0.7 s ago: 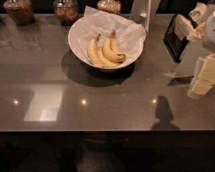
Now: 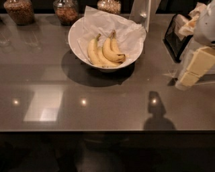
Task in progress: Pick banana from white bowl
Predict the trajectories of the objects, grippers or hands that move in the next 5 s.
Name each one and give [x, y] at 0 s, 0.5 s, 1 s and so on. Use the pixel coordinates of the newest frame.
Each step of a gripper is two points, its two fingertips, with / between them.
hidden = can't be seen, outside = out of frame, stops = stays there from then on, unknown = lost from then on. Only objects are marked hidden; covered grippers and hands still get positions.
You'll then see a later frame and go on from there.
robot gripper: [181, 89]/[178, 86] [148, 70]/[145, 67] [135, 64]/[132, 60] [129, 63]/[126, 59] [117, 60]/[115, 56] [106, 57]/[105, 52] [104, 53]/[103, 46] [105, 56]/[105, 47] [106, 60]/[107, 49] [108, 62]/[110, 51] [109, 64]/[112, 53]

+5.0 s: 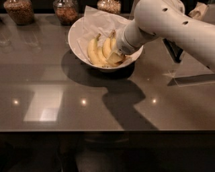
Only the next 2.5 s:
yellow banana with dark tip: [110, 52] [110, 52] [110, 51] [110, 49] [111, 43] [112, 38]
robot gripper: [109, 64]/[112, 53] [109, 64]/[112, 53] [110, 61]/[113, 53] [109, 58]/[112, 51] [108, 52]/[111, 45] [109, 48]/[112, 41]

